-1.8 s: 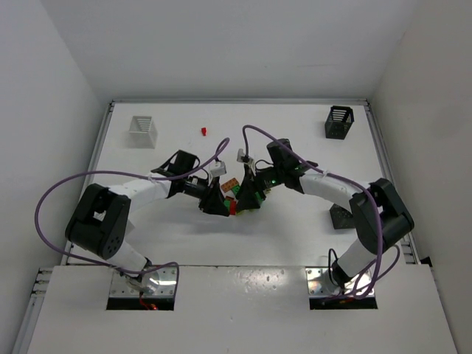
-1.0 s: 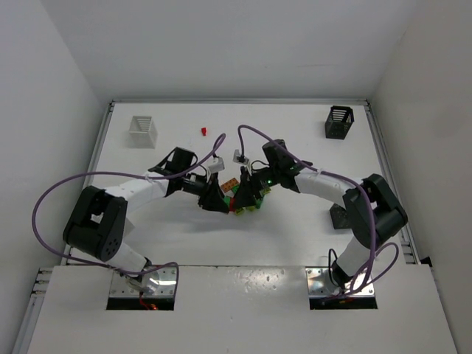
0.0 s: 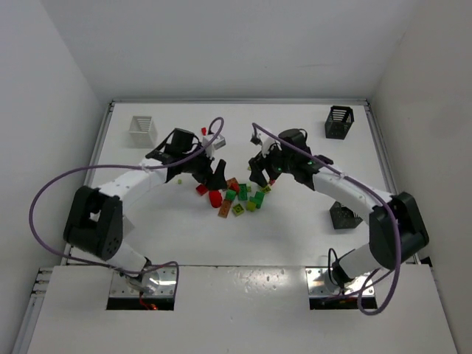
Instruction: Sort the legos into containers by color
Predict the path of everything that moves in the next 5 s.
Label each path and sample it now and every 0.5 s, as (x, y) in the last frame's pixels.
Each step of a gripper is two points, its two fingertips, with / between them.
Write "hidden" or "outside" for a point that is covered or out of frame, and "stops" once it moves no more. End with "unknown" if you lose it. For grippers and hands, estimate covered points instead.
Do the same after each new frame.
lime green square brick: (251, 206) (251, 206) (251, 206) (251, 206) (251, 206) (251, 206) hidden (241, 194) (238, 181) stops
dark green brick: (257, 202) (257, 202) (257, 202) (257, 202) (257, 202) hidden hidden (249, 195) (245, 186) stops
robot's left gripper: (214, 173)/(228, 186) (207, 156)/(223, 171) (196, 177)/(211, 197) (201, 186)/(212, 207) (197, 186)/(207, 205) (196, 186)/(206, 203) (196, 188)/(206, 204) (210, 197)/(216, 206) (226, 171)/(233, 172) (234, 176)/(240, 177) (235, 178)/(239, 178)
robot's right gripper: (250, 178)/(262, 164) (265, 177)/(278, 163) (265, 203)/(268, 189) (266, 202)/(255, 186) (271, 201)/(257, 192) (268, 203)/(255, 195) (264, 204)/(257, 200) (252, 191)/(250, 182) (249, 195)/(249, 186) stops

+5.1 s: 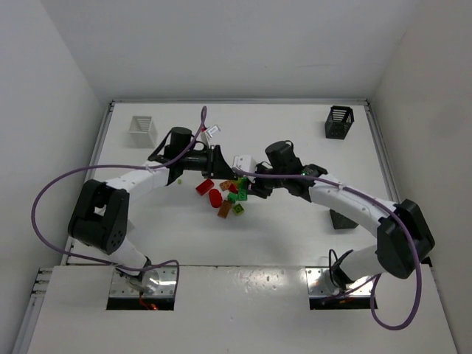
lime green square brick: (237, 181) (231, 184) (224, 189) (222, 191) (222, 191) (222, 191) (222, 191) (222, 191) (222, 191) (222, 191) hidden
dark green brick: (243, 184) (245, 188) (246, 189) (246, 188) hidden (234, 168) (248, 168) (264, 164) (270, 165) (291, 176) (317, 184)
dark green brick: hidden hidden hidden hidden hidden hidden hidden hidden (355, 205) (349, 211) (346, 214)
robot's left gripper: (235, 178)/(238, 177) (230, 177)/(233, 177) (223, 178)/(234, 177) (235, 182)/(243, 181) (237, 182)/(241, 182) (230, 172)/(234, 173) (238, 173)/(242, 176) (259, 168)/(263, 171) (261, 166)/(265, 169) (271, 172)/(274, 175) (323, 192)/(326, 196)
robot's right gripper: (246, 191)/(248, 182) (256, 198)/(259, 190) (254, 197)/(256, 189) (245, 190)/(248, 182) (242, 187)/(244, 179) (262, 198)/(265, 190) (318, 193)/(325, 186) (346, 200)/(355, 194) (353, 204)/(362, 200) (345, 196)/(365, 187) (350, 148)/(378, 145)

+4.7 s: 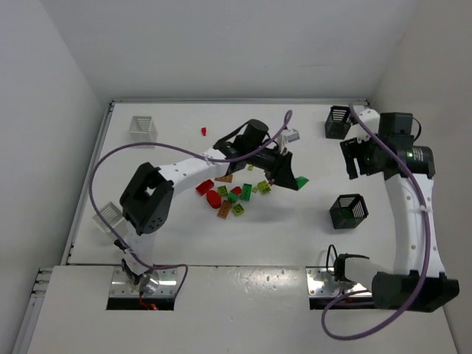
dark green brick: (301, 181) (332, 187) (353, 194) (352, 213) (352, 213) hidden hidden hidden (352, 213) (352, 213) hidden
robot's left gripper: (296, 184)/(298, 188) (339, 196)/(342, 199) (348, 194)/(351, 198) (348, 197)/(354, 205) (291, 151)/(299, 155) (209, 155)/(219, 158) (201, 162)/(210, 164) (198, 162)/(207, 164) (197, 165)/(206, 167) stops
robot's right gripper: (349, 170)/(372, 163) (346, 138)/(372, 138) (342, 137)/(368, 139) (340, 135)/(365, 137) (338, 128)/(355, 128) (272, 171)/(285, 157) (251, 189)/(255, 180) (245, 187)/(248, 182) (246, 189)/(248, 185) (244, 189)/(248, 182) (248, 178)/(252, 171)

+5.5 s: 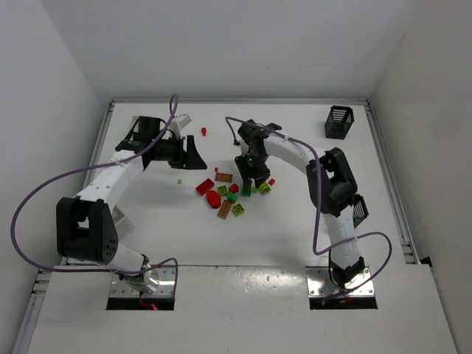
long dark green brick: (246, 188) (247, 188) (247, 188) (251, 182) (276, 153) (321, 163) (347, 178) (353, 194) (353, 195) (351, 202) (349, 215)
small dark green brick: (232, 197) (232, 197) (232, 197) (232, 197) (232, 197) hidden hidden hidden hidden hidden (282, 185)
robot's left gripper: (197, 165)/(207, 166) (196, 165)/(205, 166) (195, 165)/(205, 166) (199, 169)/(208, 171) (227, 187)/(237, 195) (225, 192)/(237, 198) (230, 195)/(241, 201) (235, 197)/(242, 201) (240, 196)/(246, 200) (245, 191)/(251, 195) (273, 180)/(278, 183)
robot's right gripper: (247, 190)/(257, 187) (242, 185)/(258, 182) (245, 184)/(253, 183) (246, 175)/(253, 174) (275, 145)/(284, 143) (326, 152)/(335, 150) (346, 164)/(356, 163) (350, 182)/(360, 181) (349, 184)/(359, 183) (345, 189)/(358, 187) (344, 160)/(371, 157)

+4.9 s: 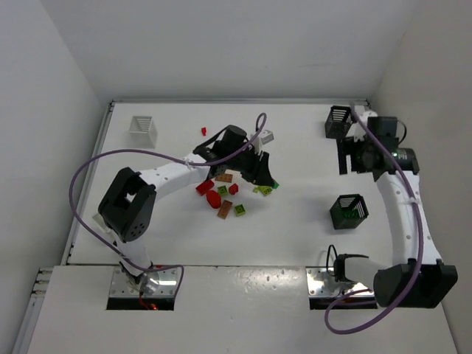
small dark green brick: (274, 184) (336, 188) (361, 203) (353, 208) (343, 214) stops
robot's left gripper: (270, 181)/(275, 184) (333, 184)/(336, 187) (357, 199)/(361, 202) (350, 198)/(357, 202) (347, 195)/(355, 202) (285, 142)/(296, 149) (222, 145)/(236, 155) (188, 153)/(202, 160) (196, 152)/(207, 163) (202, 160)/(210, 169) (198, 166)/(205, 173)
robot's right gripper: (343, 167)/(370, 163) (354, 101)/(385, 101) (345, 106)/(373, 107) (342, 112)/(370, 113) (341, 113)/(369, 114) (323, 113)/(346, 113) (291, 141)/(304, 136) (272, 159)/(281, 150) (286, 184)/(293, 165) (289, 190)/(291, 170) (277, 180)/(281, 167)

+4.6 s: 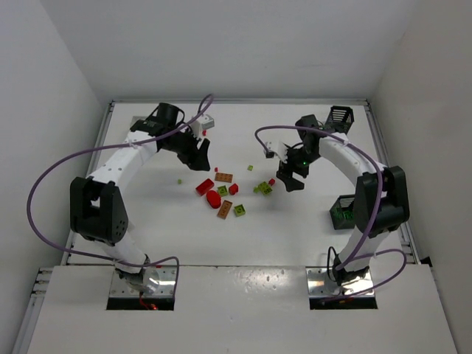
red rectangular brick: (204, 187) (204, 187) (204, 187) (204, 187) (204, 187) (204, 191) (199, 182) (183, 170) (147, 188) (121, 216) (111, 214)
robot's left gripper: (202, 160)/(210, 168) (194, 173)/(201, 180) (189, 172)/(199, 177) (203, 175)/(213, 181) (200, 177)/(211, 184) (204, 183)/(211, 188) (206, 185)/(210, 188) (183, 152)/(188, 156) (147, 175)/(153, 179) (120, 208)/(127, 211) (110, 204)/(118, 205)
robot's right gripper: (287, 191)/(289, 171) (274, 178)/(280, 165) (269, 172)/(279, 161) (270, 167)/(282, 155) (271, 166)/(284, 154) (272, 166)/(284, 153) (271, 165)/(283, 153) (258, 159)/(268, 147) (252, 169)/(259, 156) (223, 166)/(229, 152) (224, 159)/(230, 146)

